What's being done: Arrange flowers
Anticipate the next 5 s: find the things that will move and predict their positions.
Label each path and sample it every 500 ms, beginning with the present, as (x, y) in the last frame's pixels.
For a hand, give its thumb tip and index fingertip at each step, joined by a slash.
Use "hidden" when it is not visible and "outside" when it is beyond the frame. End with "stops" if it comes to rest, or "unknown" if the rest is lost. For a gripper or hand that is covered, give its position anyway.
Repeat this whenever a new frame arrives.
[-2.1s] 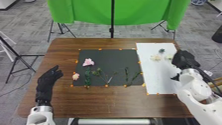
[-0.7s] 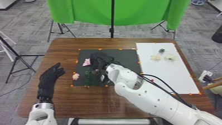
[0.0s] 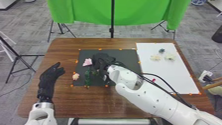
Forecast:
cream flower with yellow centre: (156, 58) (156, 58) (156, 58) hidden hidden hidden (112, 59) (109, 66) (109, 69) stops
right robot hand: (97, 70)/(94, 67) (98, 71)/(95, 67) (106, 51)/(107, 46) (123, 53)/(124, 48) (141, 56)/(142, 52) (145, 58)/(145, 55) (119, 59)/(119, 55) (108, 65)/(109, 61) (110, 64)/(112, 58) (138, 46)/(143, 36) (164, 57)/(168, 53)

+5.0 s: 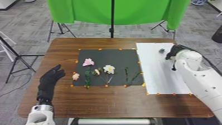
white ruffled flower: (170, 57) (169, 58) (149, 61) (133, 64) (129, 68) (126, 69) stops
dark green leafy stem: (127, 75) (127, 75) (127, 75) (127, 75) (126, 75) (125, 76) (125, 77) (125, 77) (124, 77) stops
right robot hand: (166, 58)/(169, 54) (167, 59)/(168, 55) (149, 61)/(149, 57) (133, 64)/(133, 60) (129, 69)/(128, 65) (128, 69)/(126, 63) (133, 67)/(136, 60) (134, 75)/(136, 71) (131, 76)/(134, 72) (136, 67)/(140, 61) (151, 54)/(155, 47)

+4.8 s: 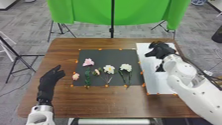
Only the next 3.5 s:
small blue-green flower: hidden (162, 51) hidden hidden hidden hidden (136, 75) (137, 76)
right robot hand: (145, 56)/(149, 47) (160, 51)/(163, 48) (155, 55)/(157, 52) (149, 58)/(151, 55) (140, 69)/(141, 66) (136, 75)/(138, 71) (138, 71)/(140, 66) (155, 57)/(154, 50)

